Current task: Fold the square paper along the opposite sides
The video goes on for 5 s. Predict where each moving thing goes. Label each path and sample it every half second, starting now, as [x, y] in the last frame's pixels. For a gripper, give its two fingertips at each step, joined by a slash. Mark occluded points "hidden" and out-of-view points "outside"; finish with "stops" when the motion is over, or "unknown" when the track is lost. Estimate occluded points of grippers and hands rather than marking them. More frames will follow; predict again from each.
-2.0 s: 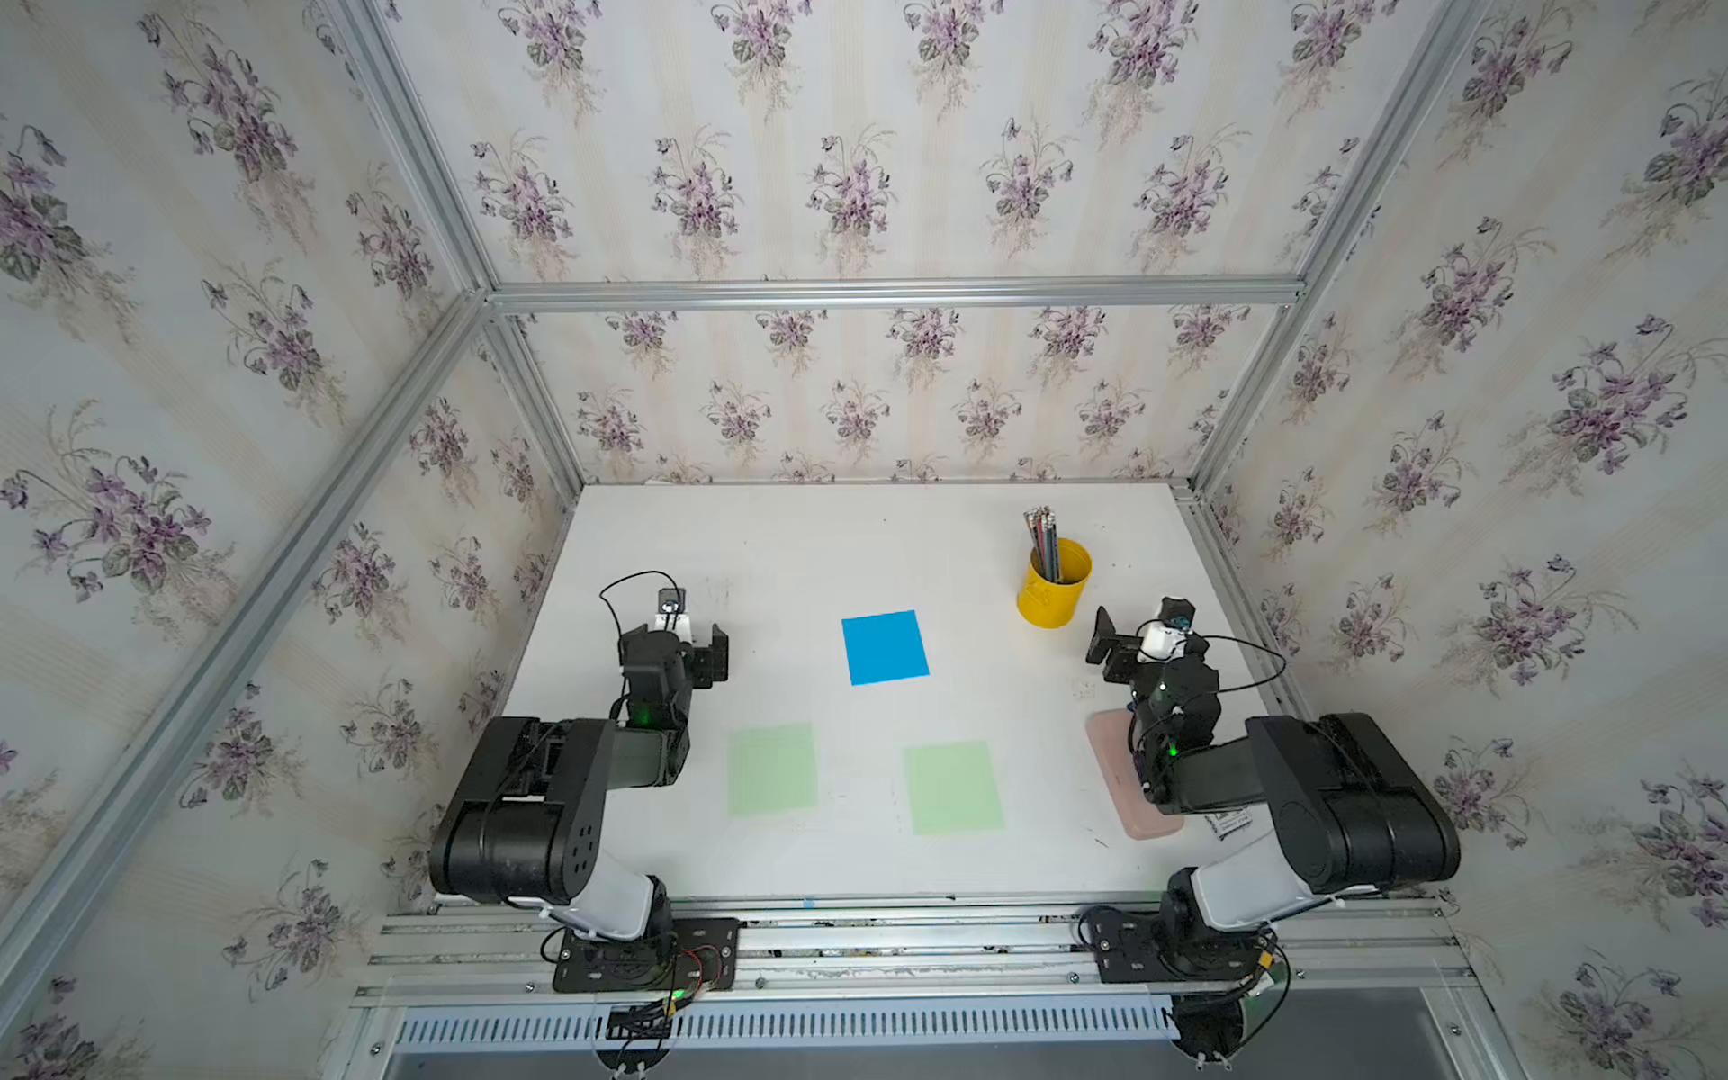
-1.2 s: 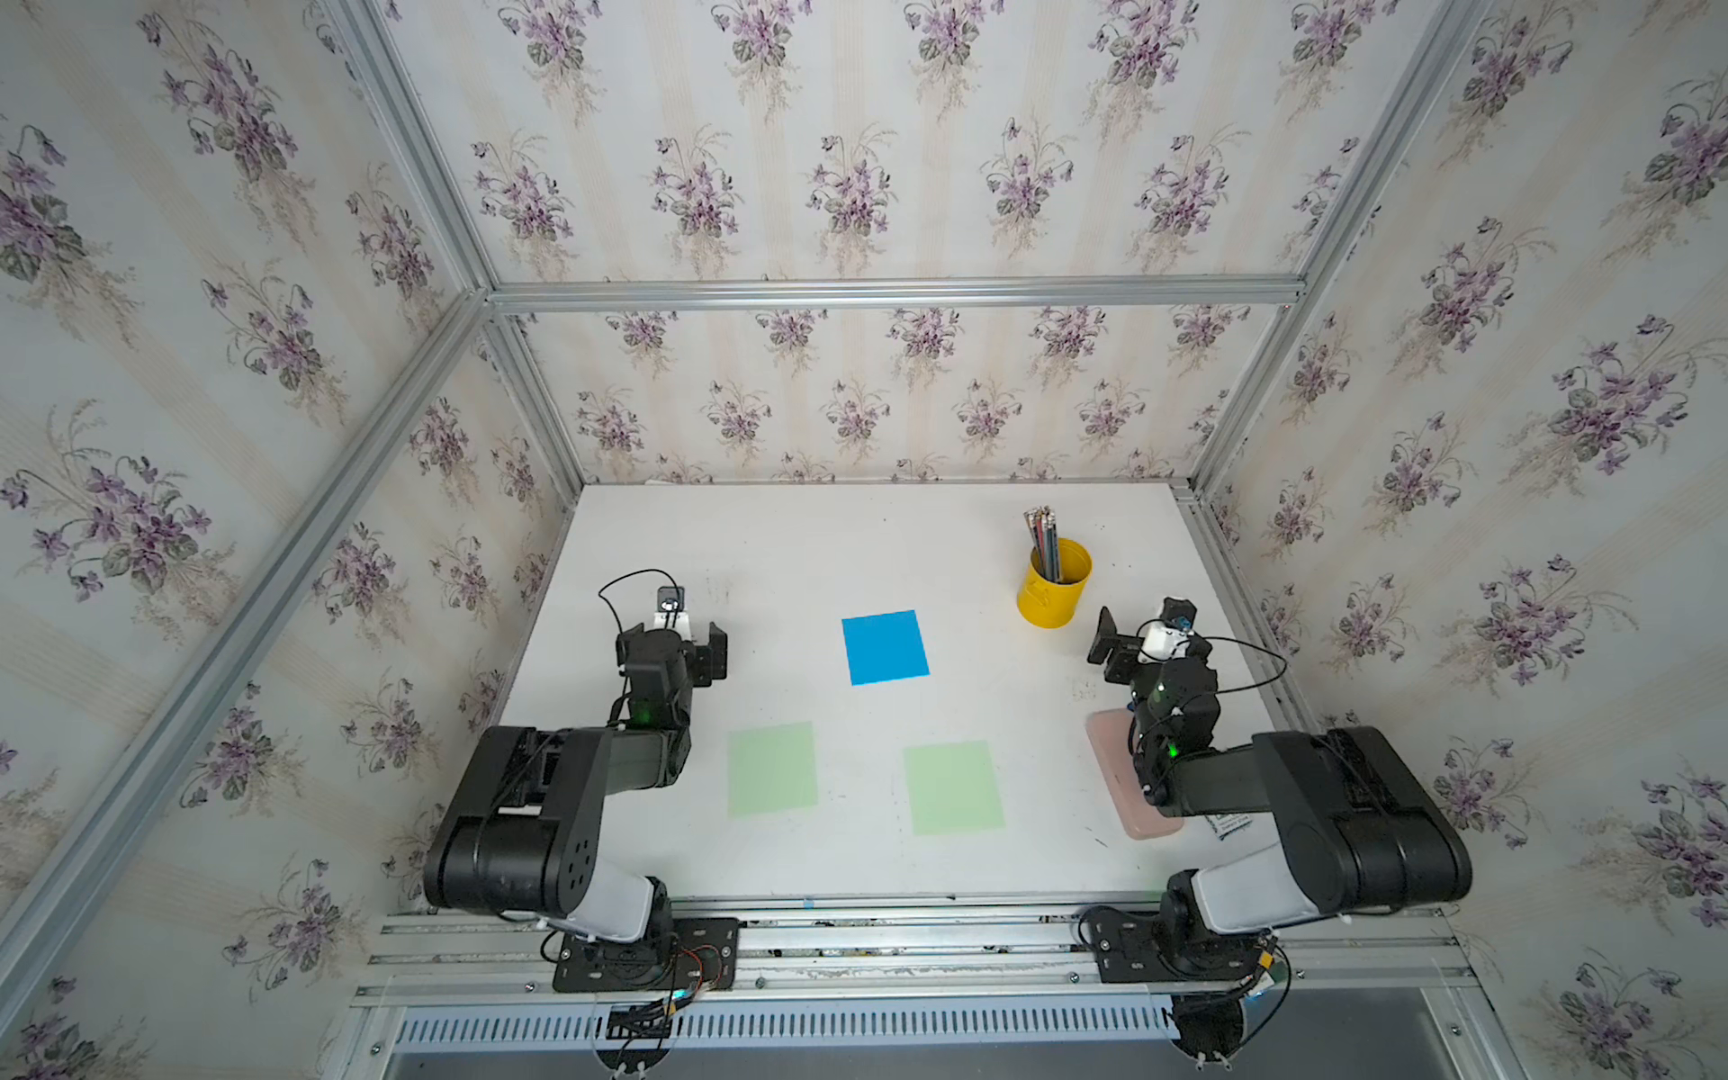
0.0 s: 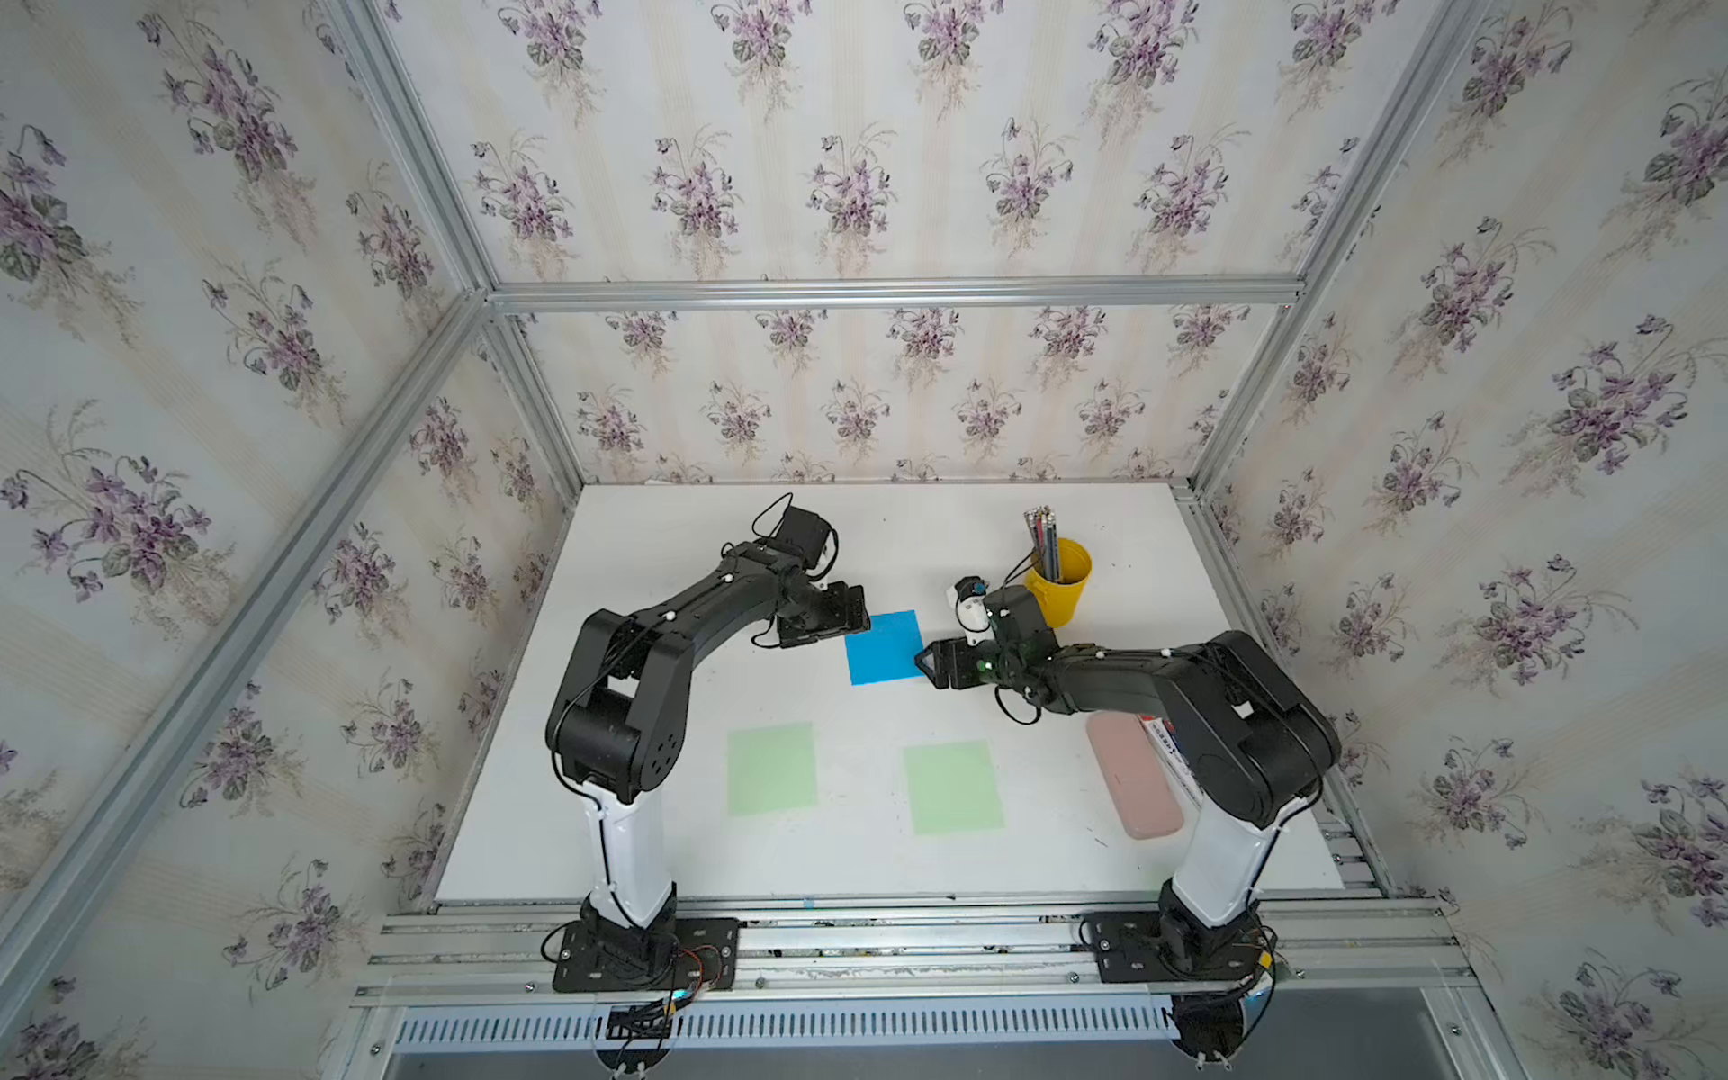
blue square paper: [886, 645] [878, 641] [870, 637] [857, 640] [873, 559] [891, 545] [894, 537] stops
robot's left gripper: [818, 635]/[867, 623] [831, 646]/[876, 634] [842, 640]/[870, 633] [840, 639]/[854, 636] [860, 559]/[873, 554] [876, 545]/[887, 540] [865, 542]/[884, 534] [833, 527]/[855, 514] [857, 523]/[866, 514] [858, 525]/[864, 520] [857, 531]/[861, 529]
robot's right gripper: [913, 659]/[949, 650] [877, 670]/[907, 656] [860, 670]/[887, 655] [872, 658]/[905, 644] [911, 564]/[929, 569] [903, 545]/[904, 553] [911, 539]/[911, 539] [923, 526]/[923, 526] stops

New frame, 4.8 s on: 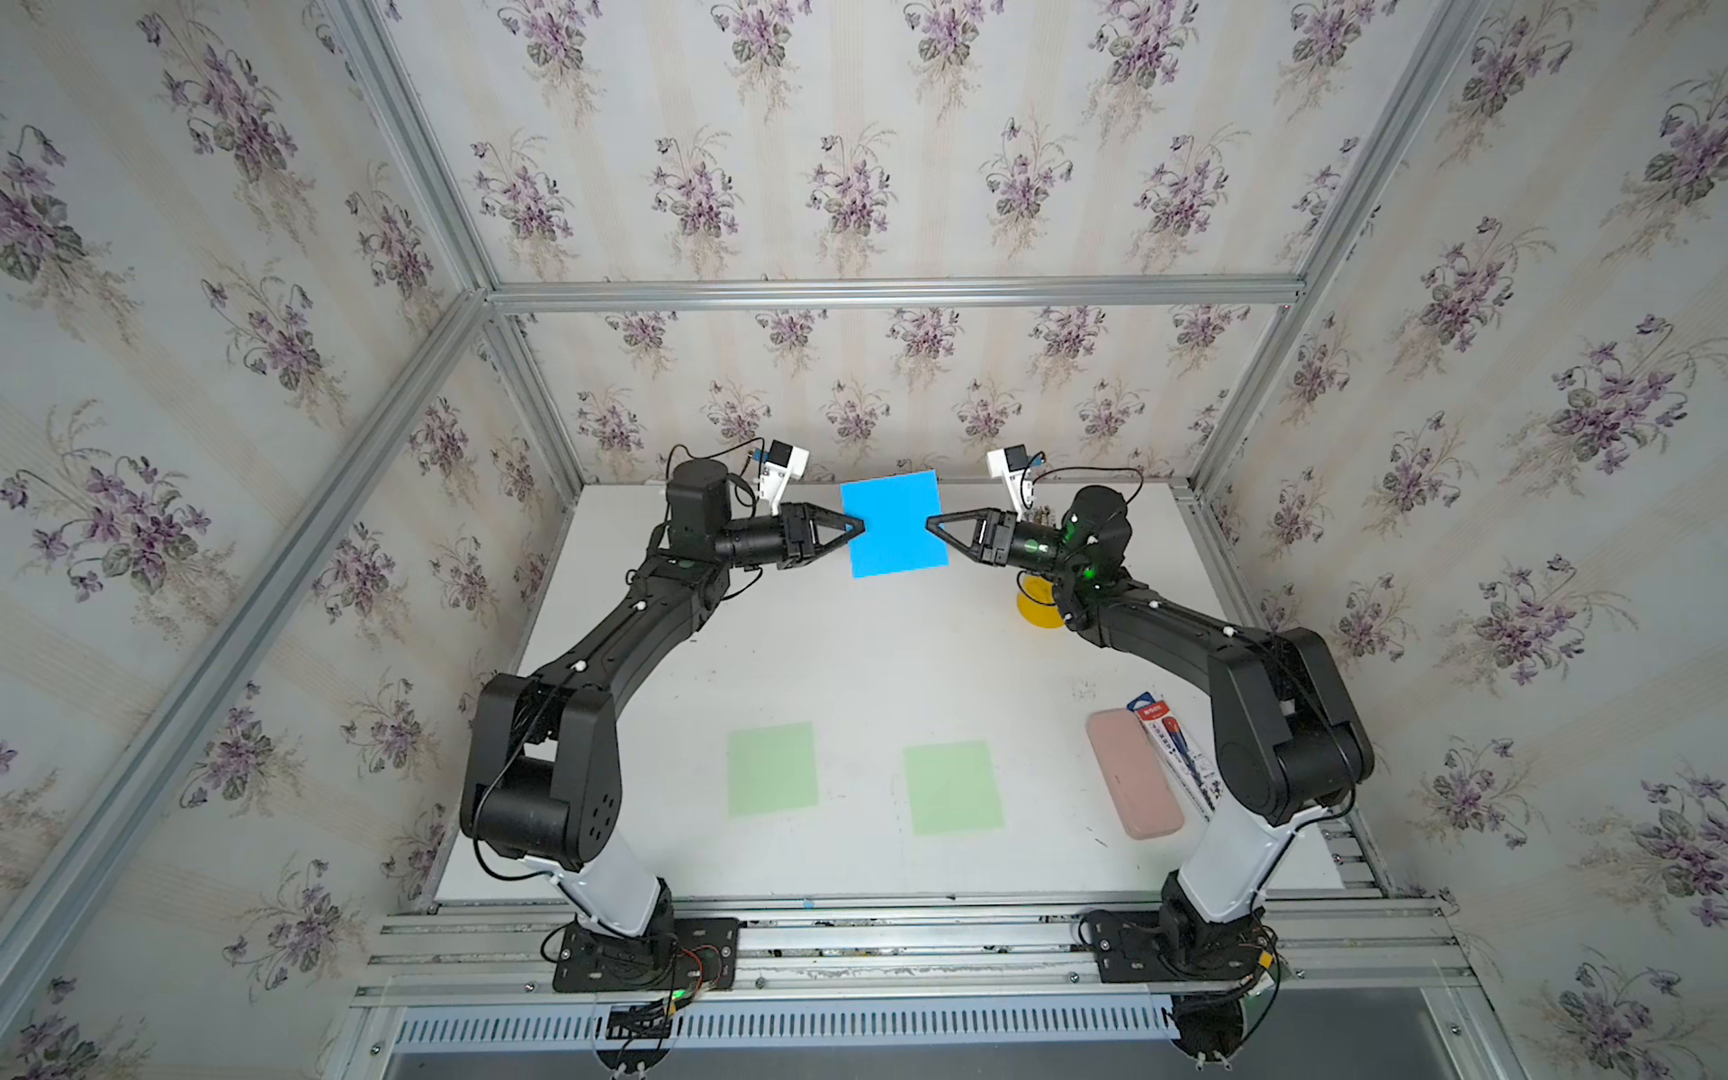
robot's right gripper: [926, 522]/[926, 522] [928, 524]/[928, 524] [953, 518]/[956, 518] [920, 513]/[922, 514] [920, 522]/[916, 519] [889, 527]/[882, 519] [873, 531]/[868, 527] stops

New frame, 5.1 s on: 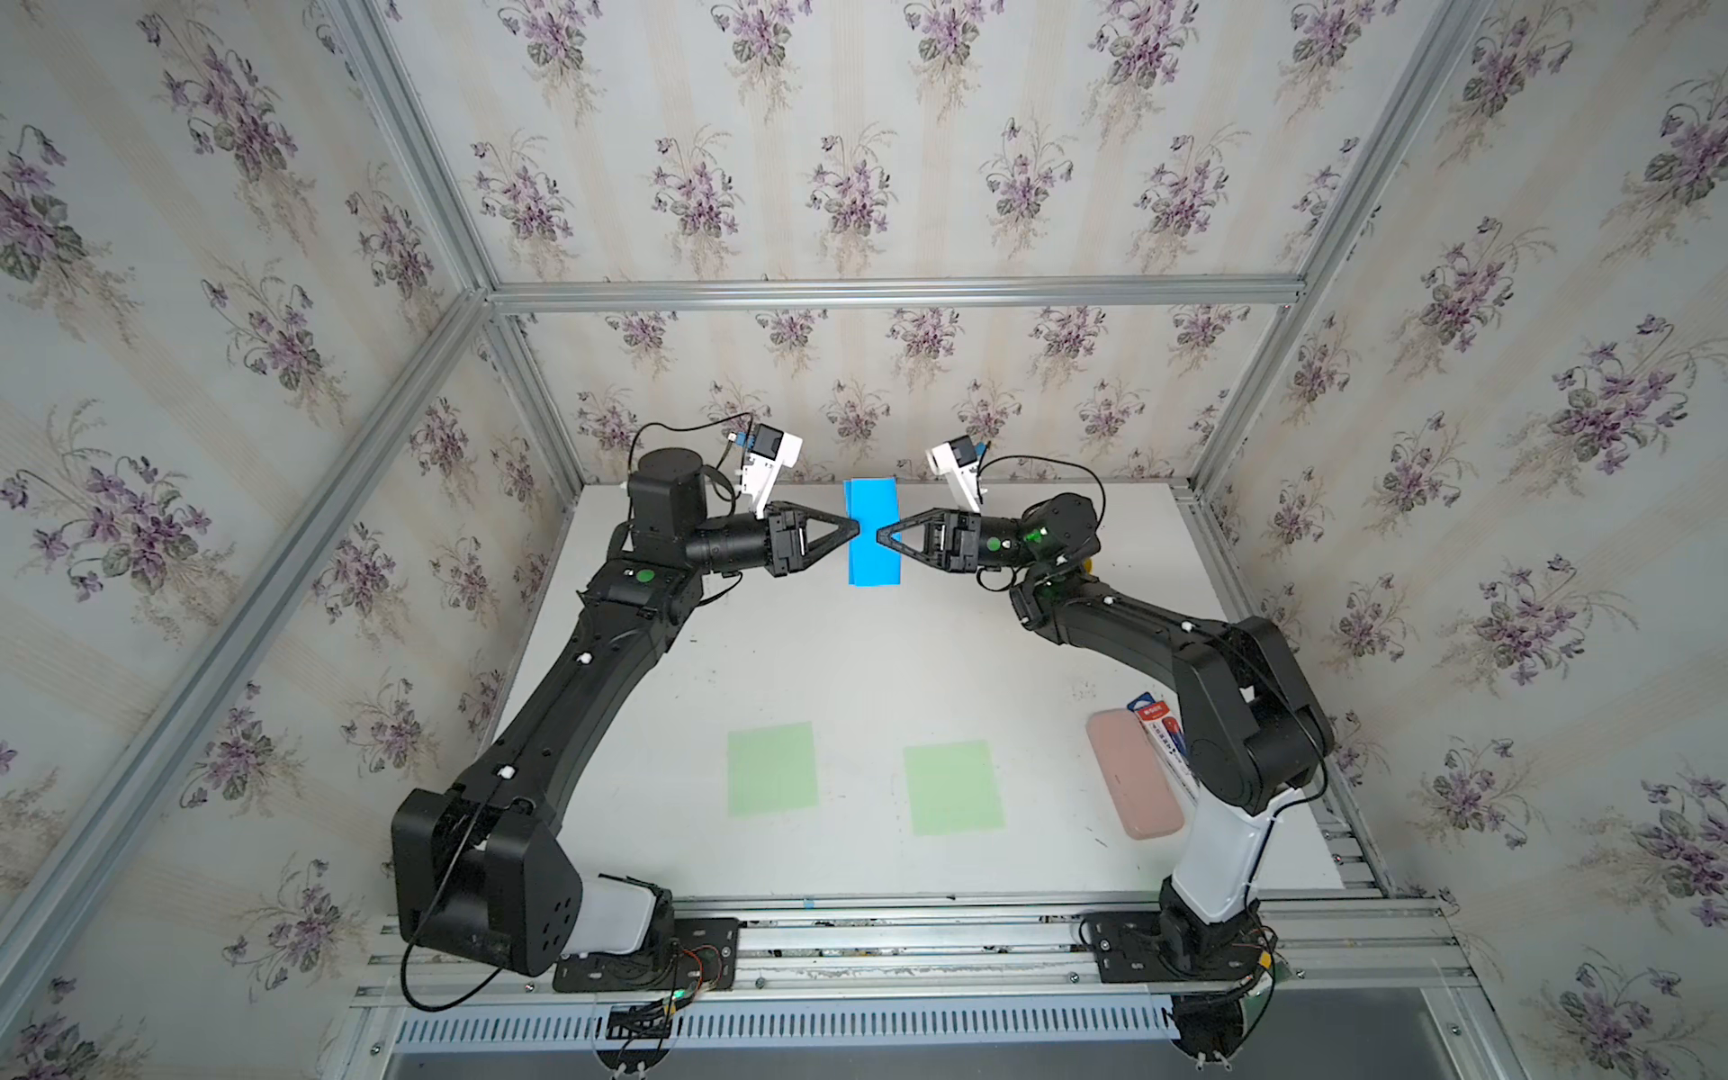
blue square paper: [875, 532] [869, 532] [867, 535] [871, 599] [875, 664] [866, 673] stops
robot's left gripper: [851, 523]/[856, 526] [855, 526]/[859, 528] [854, 532]/[855, 532] [858, 602]/[858, 602] [876, 652]/[876, 652] [867, 664]/[867, 664] stops
robot's right gripper: [877, 536]/[876, 535] [871, 537]/[870, 536] [872, 536]/[870, 535] [913, 567]/[914, 566] [908, 643]/[909, 642] [869, 666]/[870, 665] [865, 664]/[866, 664] [863, 673]/[863, 672] [876, 685]/[876, 684] [855, 670]/[855, 669] [861, 668]/[862, 667]

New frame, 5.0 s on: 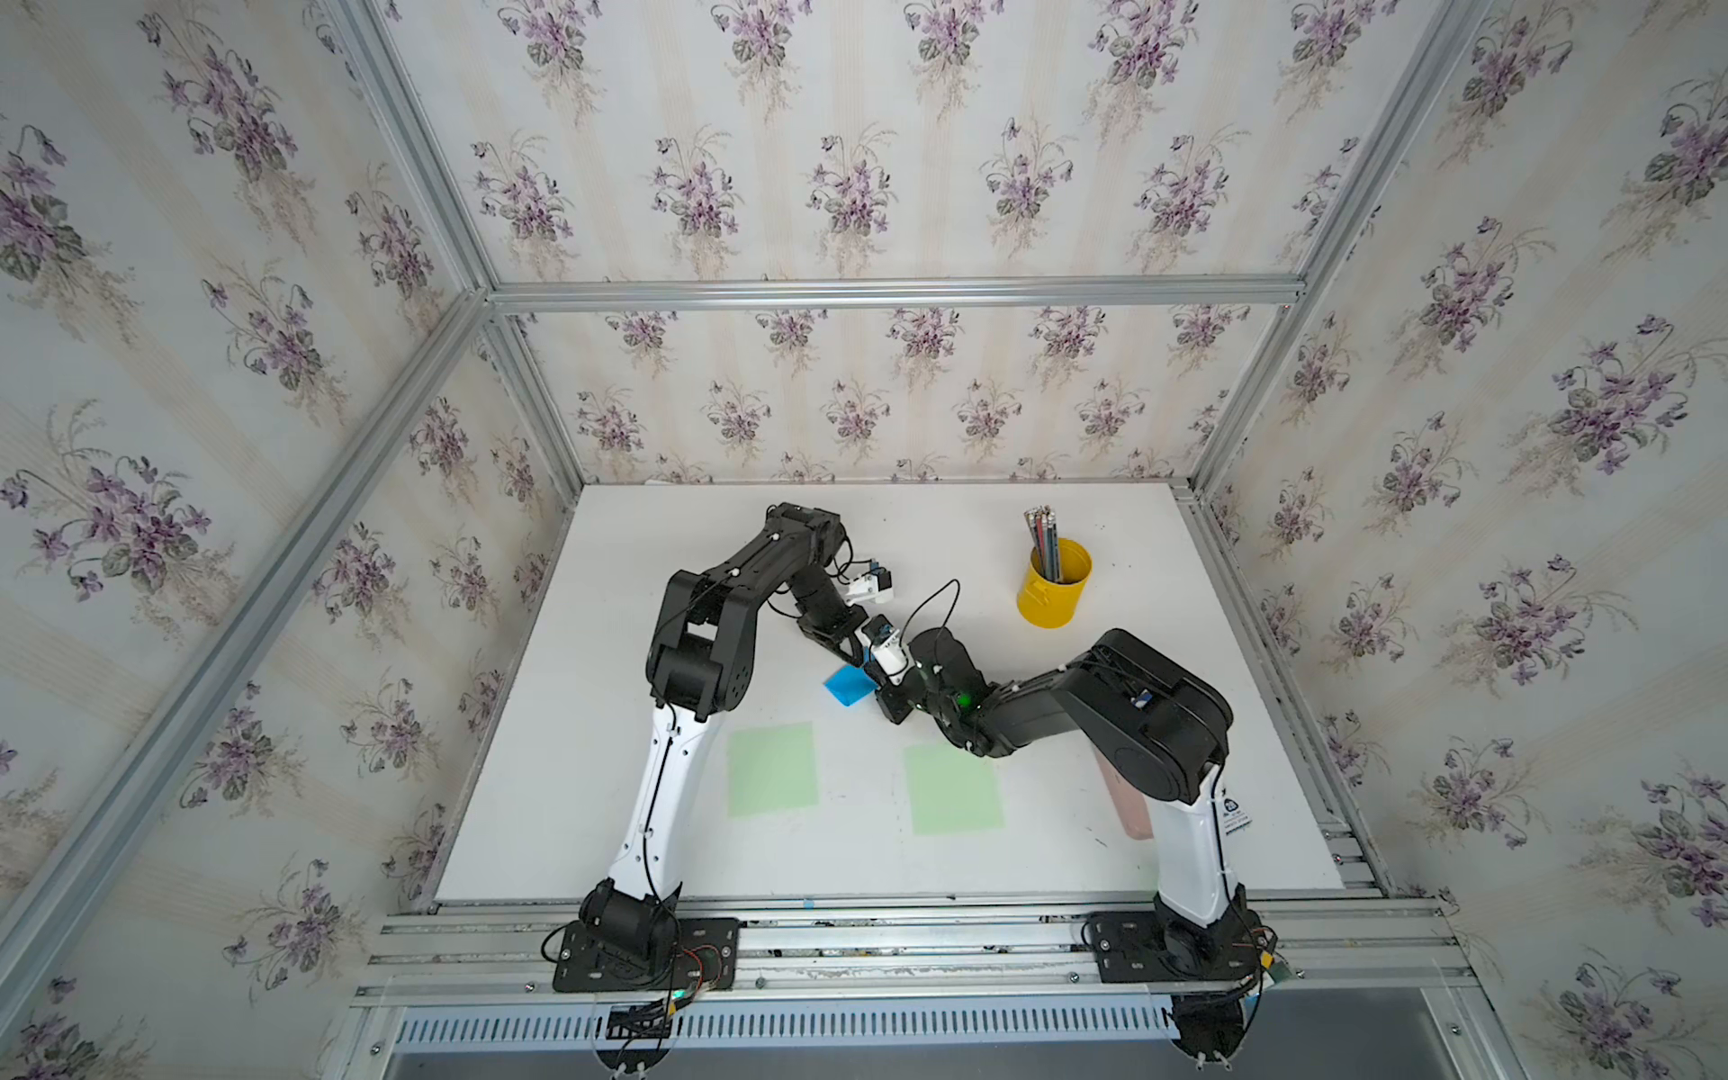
robot's right gripper: [861, 668]/[862, 667] [855, 667]/[856, 666] [867, 678]/[868, 677] [873, 678]/[874, 677] [857, 677]/[858, 677] [853, 687]/[854, 686] [846, 690]/[846, 689] [840, 695]/[841, 694] [836, 708]/[837, 708] [829, 720]/[830, 719] [874, 656]/[875, 655]

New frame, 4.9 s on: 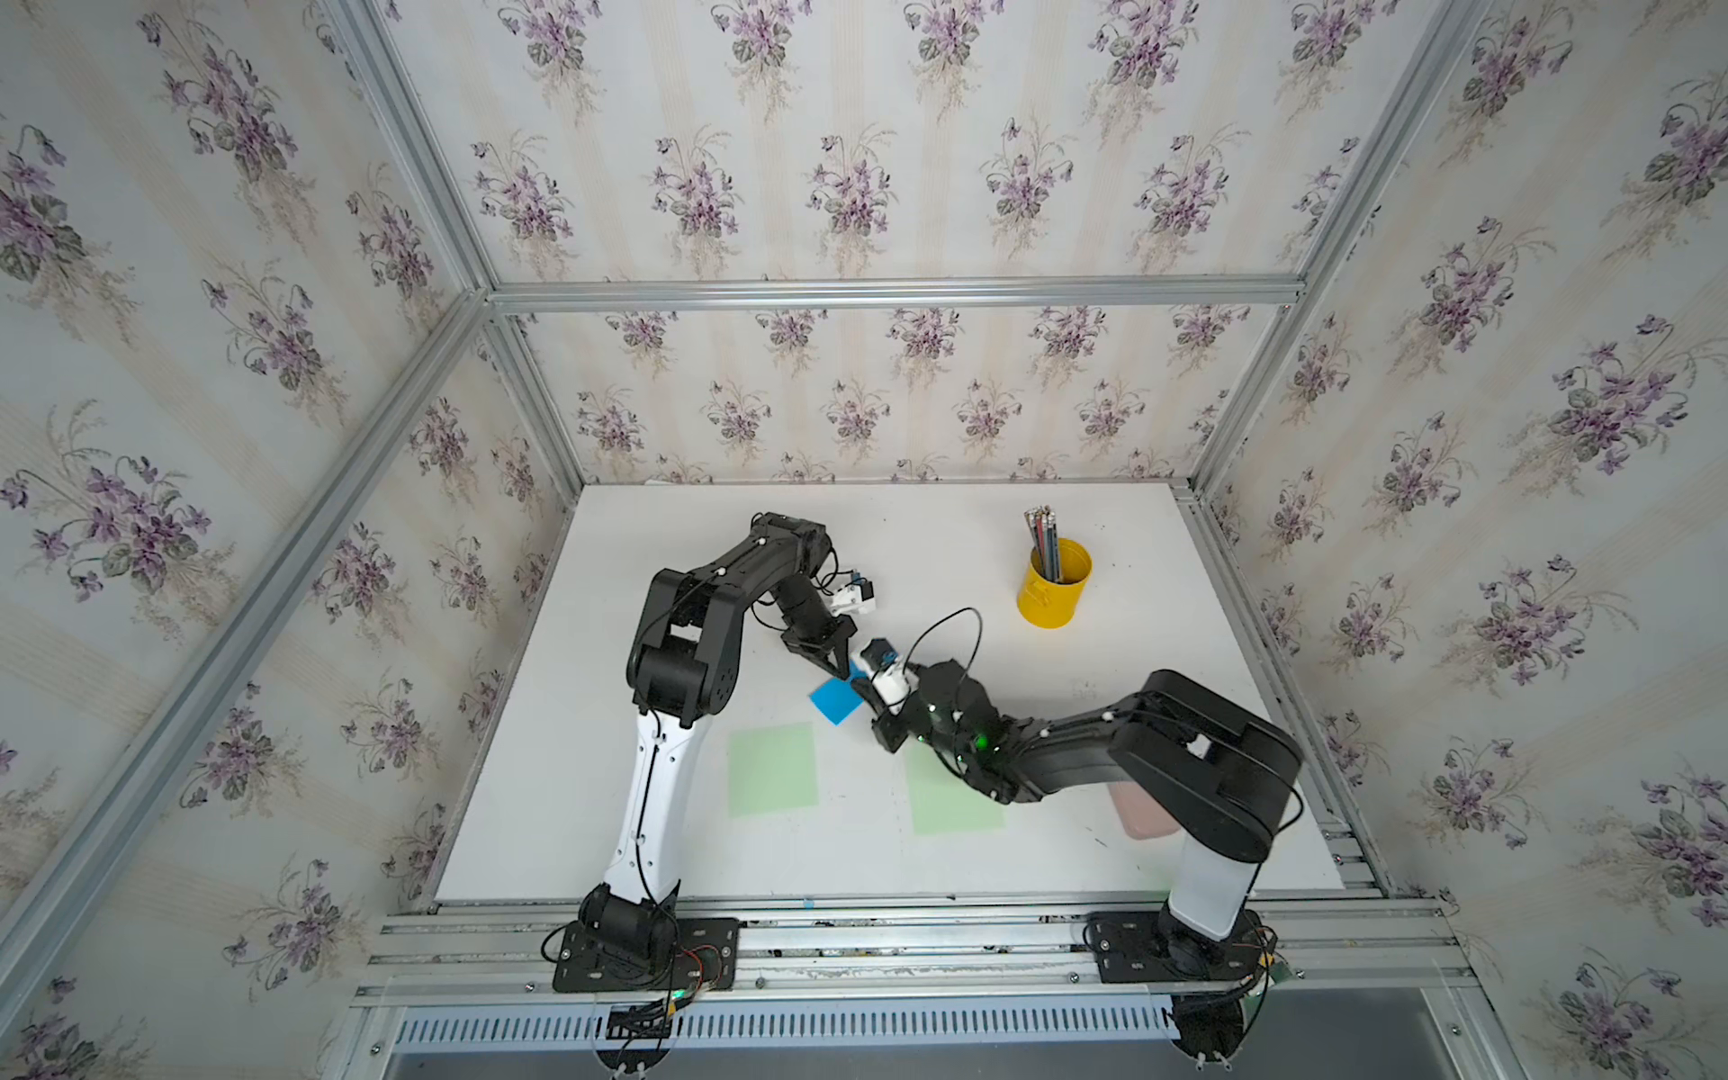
robot's right gripper: [848, 688]/[849, 687] [869, 657]/[870, 656] [858, 673]/[859, 673] [869, 665]/[870, 664] [887, 656]/[888, 656] [879, 640]/[880, 640] [870, 653]/[870, 652] [889, 652]/[890, 651] [840, 667]/[841, 666] [835, 680]/[835, 678] [833, 681]/[834, 680]

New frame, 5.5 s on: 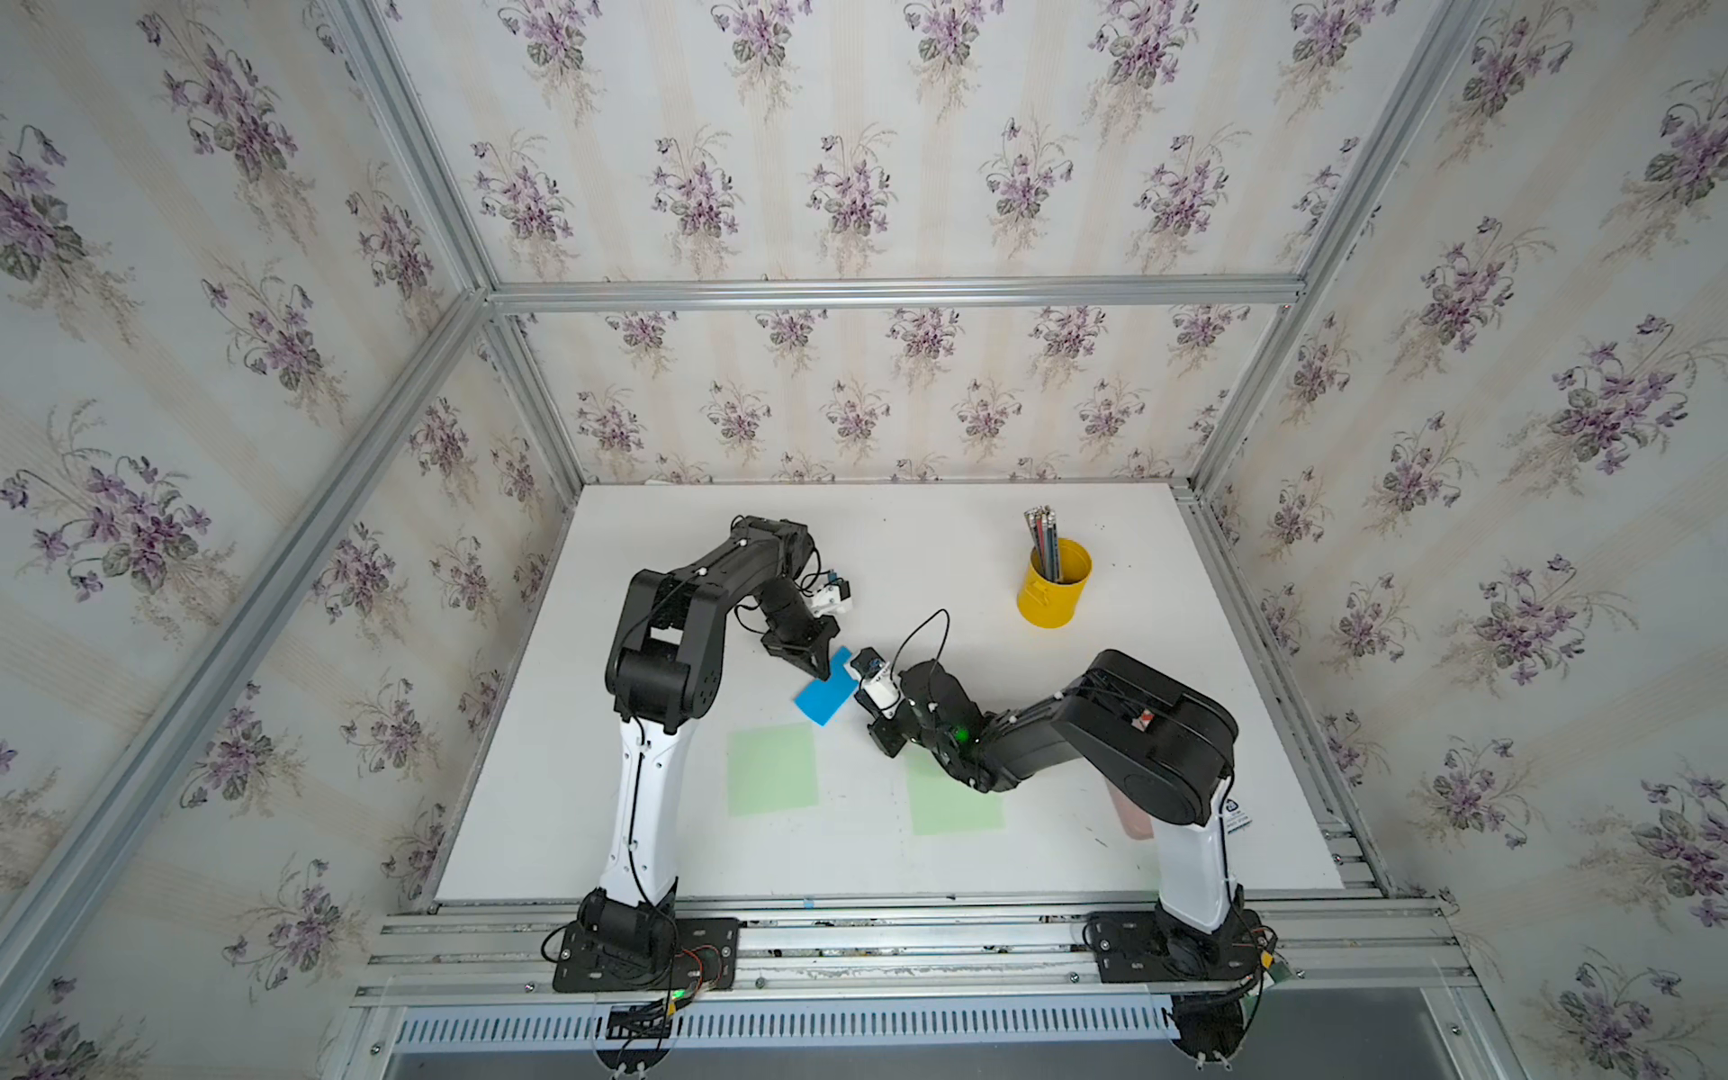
robot's right gripper: [857, 699]/[857, 698] [825, 691]/[826, 690] [825, 708]/[826, 708] [812, 696]/[813, 695] [819, 722]/[819, 721] [862, 658]/[863, 657] [845, 658]/[846, 657] [859, 657]/[859, 656] [877, 653]/[878, 653] [841, 655]/[842, 654] [851, 661]/[852, 660]

